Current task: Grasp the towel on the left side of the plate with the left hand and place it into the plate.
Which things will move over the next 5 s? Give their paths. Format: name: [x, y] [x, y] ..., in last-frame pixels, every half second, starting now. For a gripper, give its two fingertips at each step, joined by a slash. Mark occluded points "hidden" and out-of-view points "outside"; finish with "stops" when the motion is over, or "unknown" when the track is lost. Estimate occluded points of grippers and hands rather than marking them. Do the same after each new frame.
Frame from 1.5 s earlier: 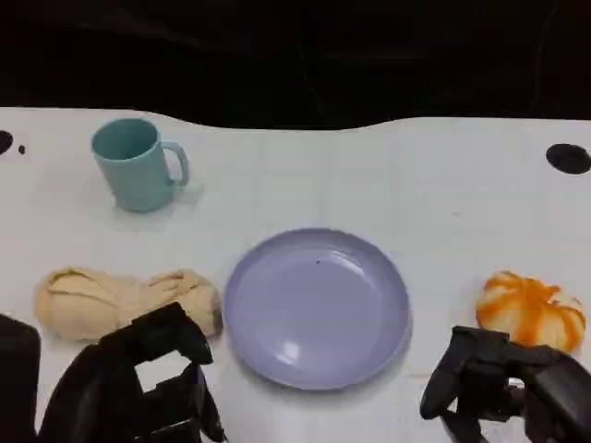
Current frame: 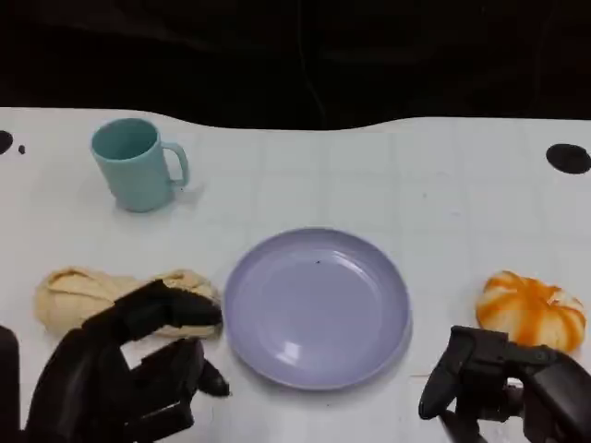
rolled beige towel: [128, 305] [128, 305] [128, 305] [128, 305] [130, 302] [126, 294] [135, 259] [238, 251] [287, 283] [299, 313] [301, 314]
left black three-finger gripper: [225, 390]/[218, 317] [209, 328]/[205, 232] [155, 330]/[179, 222] [138, 336]/[162, 257] [141, 332]/[168, 271] [142, 325]/[160, 266] [155, 295]/[165, 234] [249, 286]/[265, 224] [293, 314]/[318, 251] [297, 329]/[331, 265] [276, 315]/[306, 254]
right black three-finger gripper: [444, 415]/[424, 414] [441, 413]/[421, 413] [439, 415]/[419, 416] [438, 415]/[418, 416] [438, 416]/[418, 417] [438, 416]/[418, 417] [435, 416]/[415, 417] stops

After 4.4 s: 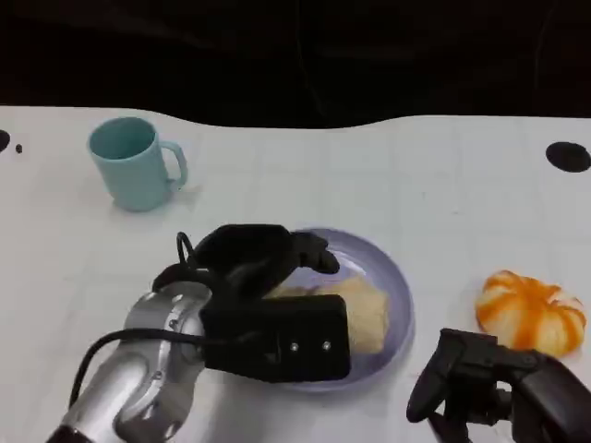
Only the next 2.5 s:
left black three-finger gripper: [301, 332]/[336, 268] [280, 318]/[311, 256] [259, 304]/[287, 245] [223, 397]/[220, 327] [217, 433]/[196, 355] [220, 439]/[199, 358]
right black three-finger gripper: [431, 417]/[412, 418] [431, 415]/[411, 417] [430, 413]/[411, 416] [433, 410]/[413, 413] [441, 411]/[423, 414] [444, 412]/[426, 414]

